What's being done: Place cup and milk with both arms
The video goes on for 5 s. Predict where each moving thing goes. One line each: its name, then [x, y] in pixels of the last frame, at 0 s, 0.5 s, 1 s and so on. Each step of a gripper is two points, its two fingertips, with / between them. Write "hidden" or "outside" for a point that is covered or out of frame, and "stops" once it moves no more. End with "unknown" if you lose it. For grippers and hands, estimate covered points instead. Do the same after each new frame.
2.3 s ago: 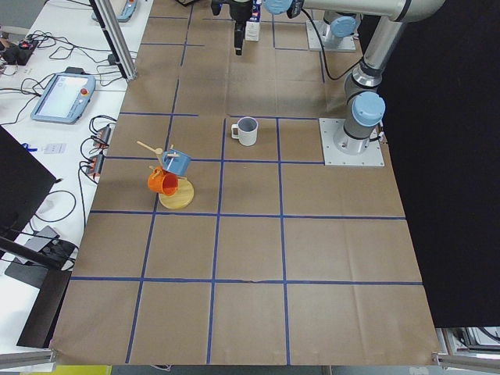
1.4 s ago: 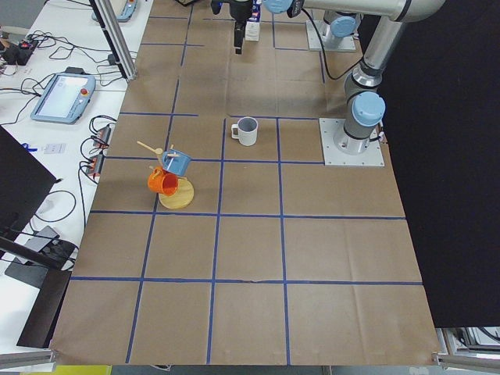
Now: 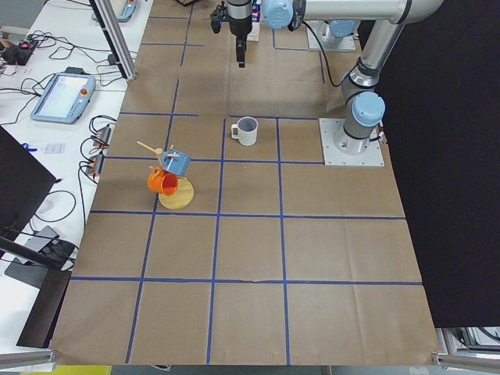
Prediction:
white mug: [246, 131] [246, 131] [246, 131] [246, 131] [246, 131] [246, 131] [243, 131] [223, 101] [212, 90] [201, 80] [198, 77]
robot's left gripper: [242, 68]/[244, 51] [239, 102]/[241, 85] [242, 127]/[243, 110] [243, 135]/[243, 119] [244, 139]/[244, 123] [249, 140]/[249, 131] [246, 135]/[246, 135] [224, 102]/[224, 102] [203, 80]/[203, 79] [199, 81]/[199, 81] [196, 78]/[196, 78]

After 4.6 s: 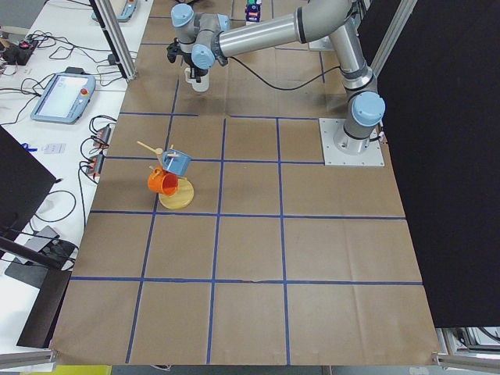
robot's left gripper: [199, 82]/[199, 81] [196, 78]/[196, 77] [197, 79]/[197, 78] [198, 81]/[200, 75] [205, 67]/[209, 52] [236, 60]/[239, 44] [254, 61]/[256, 45] stops
robot's right gripper: outside outside outside outside outside outside outside outside [251, 6]/outside [253, 11]/[253, 2] [251, 11]/[252, 2]

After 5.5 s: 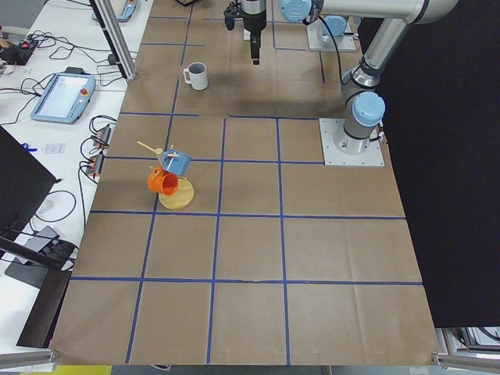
blue and white milk carton: [251, 20] [246, 14] [238, 11] [223, 20] [211, 30] [207, 44] [204, 49] [201, 54] stops
robot's right gripper: [249, 10]/[250, 4] [247, 6]/[247, 0] outside outside [208, 20]/[208, 14] [202, 36]/[203, 29] [198, 43]/[200, 37] [196, 46]/[198, 40] [193, 46]/[197, 35] [207, 29]/[209, 18] [227, 5]/outside

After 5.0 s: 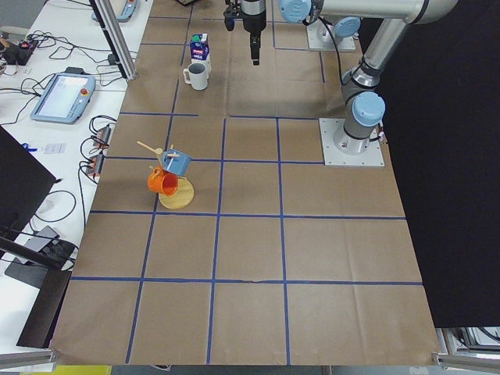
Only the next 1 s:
robot's right gripper: [228, 4]/outside outside outside

